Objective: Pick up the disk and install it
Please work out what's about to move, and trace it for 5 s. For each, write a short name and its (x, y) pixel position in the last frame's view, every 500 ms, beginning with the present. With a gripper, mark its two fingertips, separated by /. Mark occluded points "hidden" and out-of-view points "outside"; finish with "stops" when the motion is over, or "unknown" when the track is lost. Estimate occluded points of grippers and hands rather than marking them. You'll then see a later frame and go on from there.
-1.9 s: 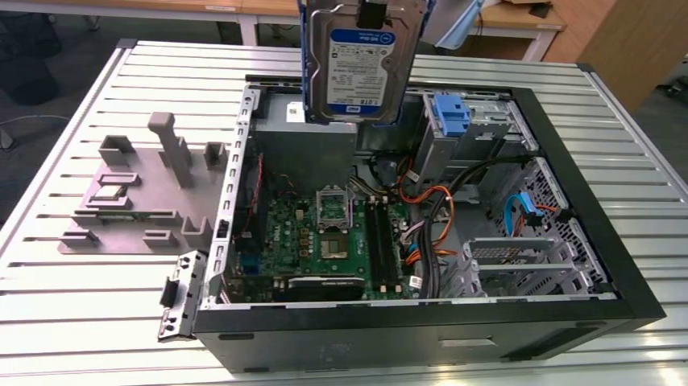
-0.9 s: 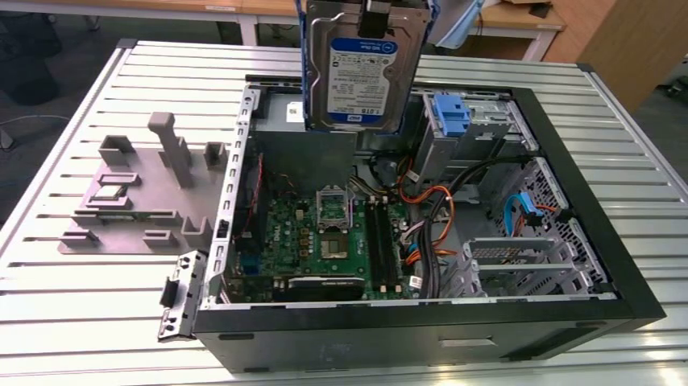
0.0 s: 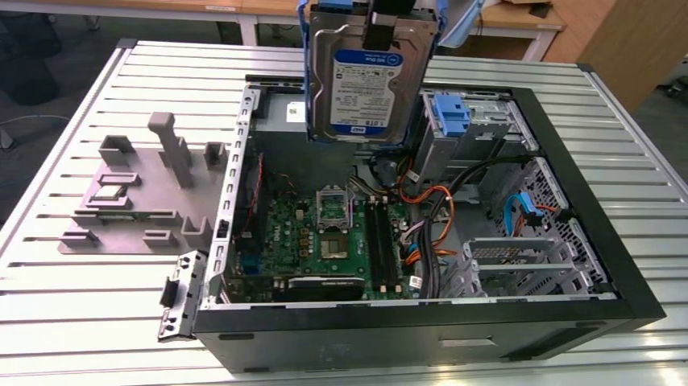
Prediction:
hard disk in blue caddy: (369, 75) (370, 79) (371, 81) (371, 81) (371, 81) (379, 82) (395, 83) (412, 84) (428, 86) (440, 90) (449, 98)
black robot gripper: (376, 49)/(375, 35) (378, 54)/(377, 39) (380, 57)/(378, 42) (380, 57)/(378, 42) (380, 57)/(378, 42) (388, 57)/(386, 42) (406, 58)/(403, 43) (425, 59)/(421, 44) (442, 61)/(438, 46) (455, 67)/(450, 52) (466, 75)/(461, 60)

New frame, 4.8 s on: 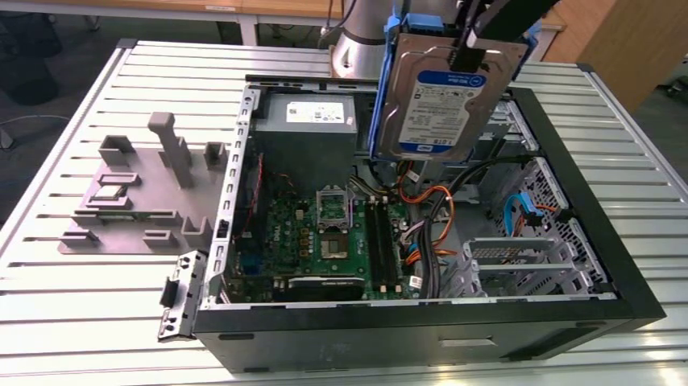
hard disk in blue caddy: (447, 93) (452, 104) (458, 115) (465, 126) (474, 134) (488, 140) (503, 146) (518, 151) (526, 161) (533, 173) (541, 182)
black robot gripper: (463, 71)/(458, 56) (470, 82)/(465, 66) (477, 95)/(472, 78) (484, 107)/(478, 89) (495, 117)/(488, 98) (512, 124)/(504, 106) (531, 130)/(523, 112) (552, 136)/(542, 118) (562, 148)/(552, 129) (570, 161)/(561, 142) (580, 172)/(570, 152)

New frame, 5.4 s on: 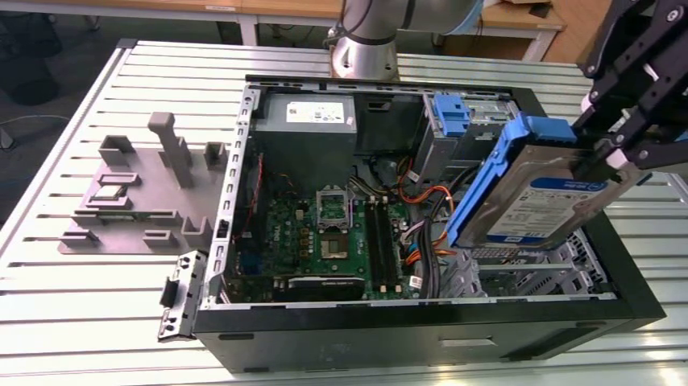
hard disk in blue caddy: (547, 189) (557, 192) (565, 196) (569, 198) (571, 201) (571, 204) (569, 206) (569, 208) stops
black robot gripper: (588, 179)/(577, 159) (601, 183)/(590, 163) (611, 187)/(600, 167) (615, 191)/(604, 171) (617, 195)/(605, 175) (617, 199)/(605, 178) (616, 201)/(604, 181) (615, 203)/(603, 182) (615, 203)/(603, 182) (613, 204)/(601, 184) (610, 207)/(598, 187)

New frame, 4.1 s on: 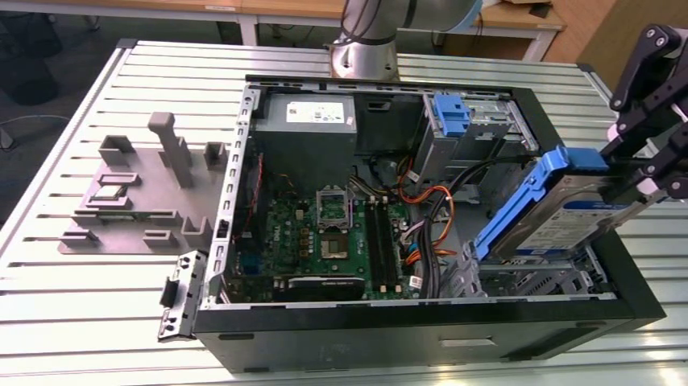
hard disk in blue caddy: (569, 209) (567, 211) (565, 213) (563, 214) (561, 216) (557, 220) (552, 224) (550, 227) (548, 228) (544, 232) (540, 235)
black robot gripper: (615, 203)/(603, 182) (612, 205)/(600, 185) (610, 207)/(598, 187) (607, 209)/(595, 190) (604, 211)/(592, 192) (599, 216)/(587, 196) (592, 221)/(581, 202) (588, 224)/(577, 206) (586, 225)/(575, 207) (580, 230)/(570, 212) (574, 234)/(564, 216)

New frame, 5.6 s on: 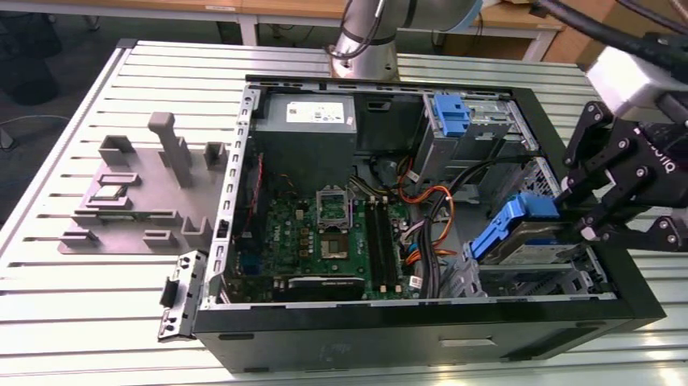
hard disk in blue caddy: (535, 239) (531, 243) (528, 247) (525, 250) (522, 253) (522, 253) (522, 253) (520, 255) (509, 267) (503, 273) (503, 273)
black robot gripper: (566, 239)/(558, 222) (560, 244)/(553, 227) (555, 248)/(548, 231) (551, 252)/(544, 235) (547, 255)/(540, 239) (544, 258)/(537, 242) (543, 260)/(536, 244) (544, 261)/(536, 242) (550, 258)/(532, 228) (553, 257)/(531, 222) (551, 257)/(530, 222)

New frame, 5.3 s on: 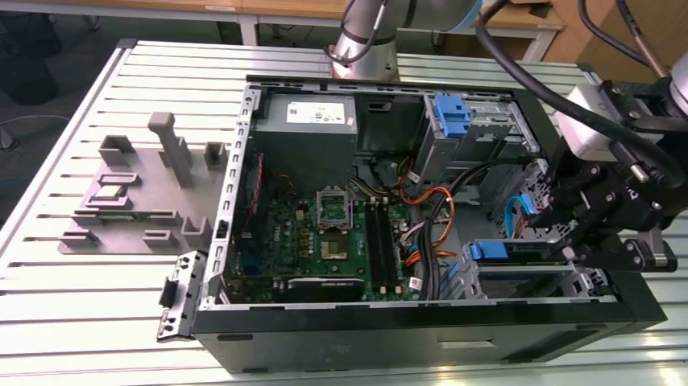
black robot gripper: (550, 257)/(529, 222) (547, 255)/(526, 220) (544, 253)/(525, 218) (544, 252)/(525, 218) (543, 250)/(524, 216) (541, 248)/(522, 213) (544, 244)/(525, 210) (545, 241)/(526, 206) (542, 237)/(524, 202) stops

